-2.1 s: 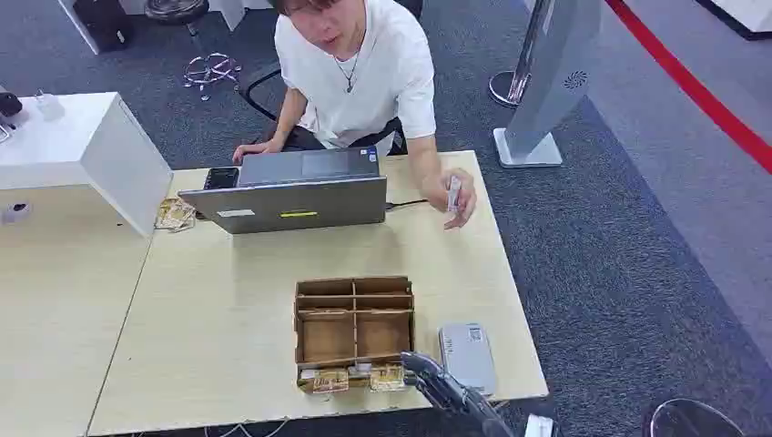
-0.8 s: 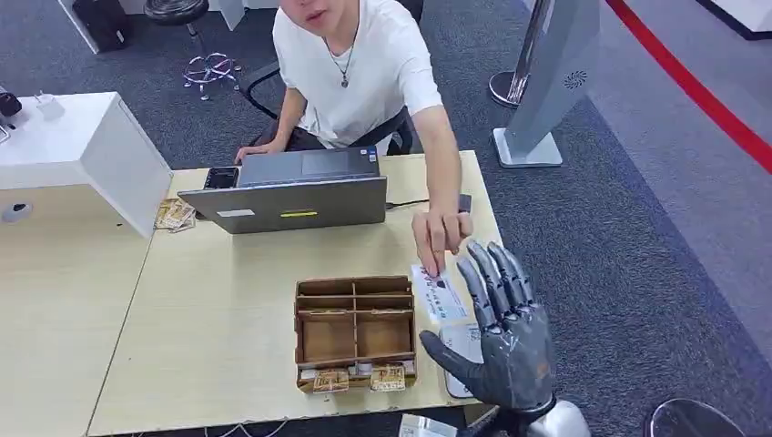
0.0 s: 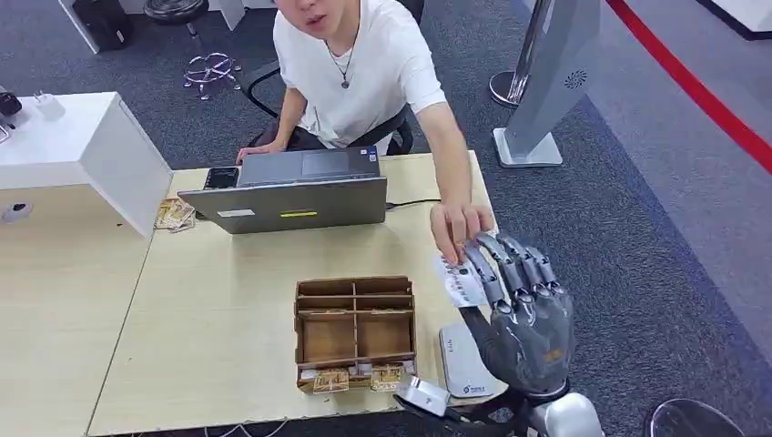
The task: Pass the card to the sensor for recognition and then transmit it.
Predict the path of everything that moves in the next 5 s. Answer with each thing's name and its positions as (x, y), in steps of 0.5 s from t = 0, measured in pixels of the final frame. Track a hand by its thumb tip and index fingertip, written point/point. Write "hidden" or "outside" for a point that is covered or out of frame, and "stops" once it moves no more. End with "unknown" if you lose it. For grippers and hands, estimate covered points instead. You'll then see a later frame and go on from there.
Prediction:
white ID card: (464, 280) (479, 274) (464, 289) (454, 330) (451, 349) (457, 361) (463, 362) (469, 358) (473, 358) (477, 356) (480, 353)
robot hand: (463, 303)/(468, 245) (475, 279)/(475, 267) (466, 293)/(467, 281) (461, 325)/(464, 315) (457, 345)/(464, 336) (464, 355)/(472, 345) (468, 356)/(477, 347) (475, 353)/(483, 346) (481, 352)/(489, 345) (485, 351)/(491, 344) (487, 348)/(493, 341)
human hand on the right: (443, 250)/(454, 264) (458, 268)/(467, 264) (315, 99)/(309, 92) (344, 130)/(335, 142) (351, 126)/(345, 139) (358, 118)/(345, 136) (359, 115)/(349, 133) (357, 117)/(348, 133) (348, 117)/(338, 132) stops

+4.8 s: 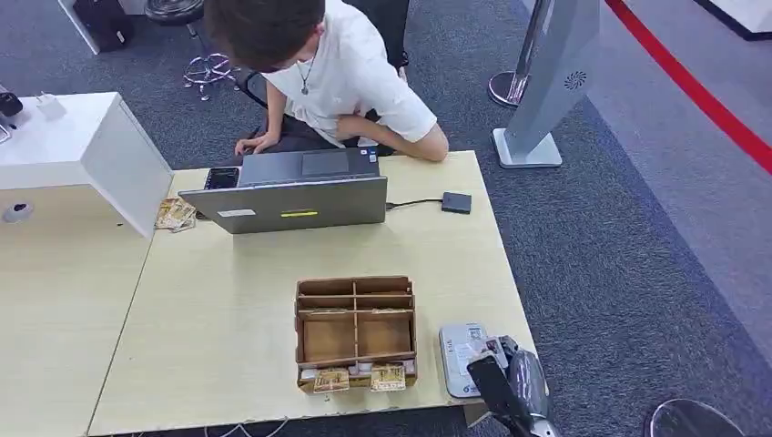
white ID card: (479, 355) (482, 351) (485, 346) (490, 329) (495, 311) (469, 289) (461, 257) (447, 232) (343, 123) hidden hidden
robot hand: (486, 350)/(492, 343) (489, 346)/(495, 339) (492, 342)/(498, 336) (495, 324)/(501, 318) (498, 307)/(504, 299) (470, 286)/(475, 278) (455, 260)/(460, 250) (443, 272)/(460, 221) (427, 285)/(456, 212) (394, 319)/(415, 239) (375, 348)/(381, 263)
human hand on the left: (256, 151)/(236, 155) (253, 145)/(235, 146) (251, 139)/(233, 138) (252, 139)/(234, 137) (252, 140)/(235, 136) (264, 142)/(245, 140) (264, 144)/(245, 141) (263, 144)/(244, 141) (263, 139)/(243, 136) stops
human hand on the right: (345, 118)/(337, 134) (343, 124)/(334, 140) (340, 130)/(332, 146) (326, 112)/(320, 123) (311, 93)/(308, 100) (429, 181)/(448, 221) (417, 234)/(433, 281) (420, 223)/(430, 249) (334, 114)/(338, 134) (334, 117)/(331, 135) (347, 128)/(341, 145)

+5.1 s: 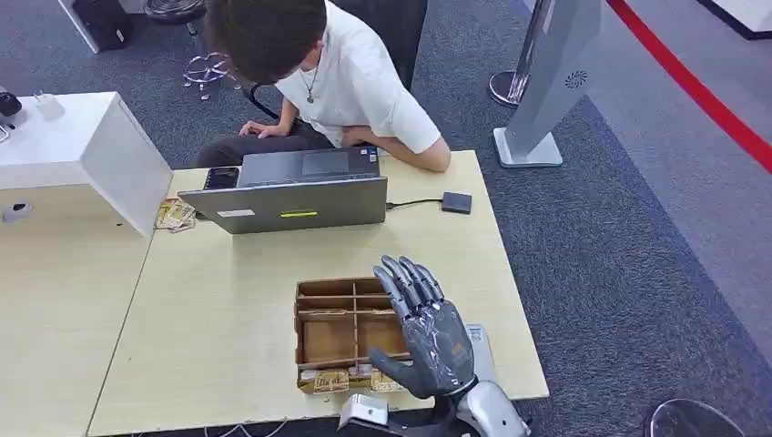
robot hand: (372, 354)/(375, 268) (373, 351)/(373, 269) (374, 349)/(370, 270) (379, 344)/(373, 273) (380, 336)/(372, 279) (382, 337)/(374, 282) (382, 332)/(374, 282) (382, 325)/(378, 287) (390, 322)/(387, 286) (391, 320)/(390, 293) (393, 315)/(391, 302)

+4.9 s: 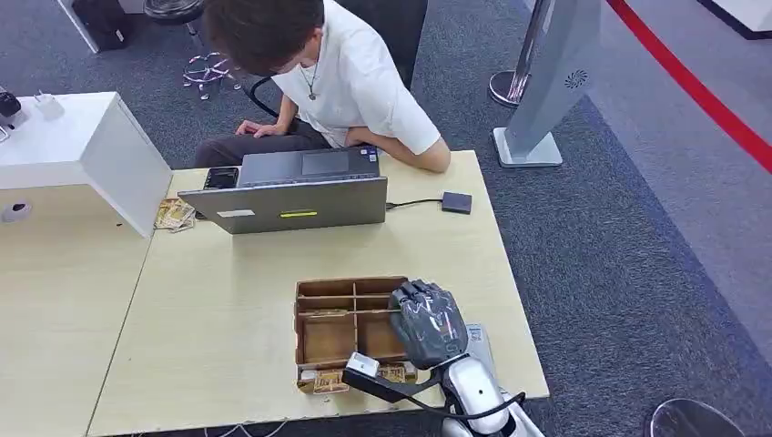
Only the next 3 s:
yellow printed card: (385, 311) (388, 308) (387, 294) (384, 279) (364, 246) (321, 189) (279, 133)
robot hand: (393, 315)/(391, 302) (393, 313)/(392, 302) (394, 304)/(394, 292) (391, 292)/(391, 279) (381, 281)/(385, 257) (371, 279)/(386, 225) (361, 276)/(387, 193)
human hand on the left: (256, 136)/(236, 133) (256, 135)/(236, 133) (235, 121)/(223, 116) (250, 115)/(249, 109) (288, 118)/(295, 115) (277, 119)/(280, 122) (266, 119)/(265, 129)
human hand on the right: (352, 129)/(346, 145) (352, 128)/(346, 145) (346, 126)/(340, 144) (343, 126)/(337, 144) (341, 127)/(334, 142) (336, 126)/(327, 138) (331, 126)/(320, 135)

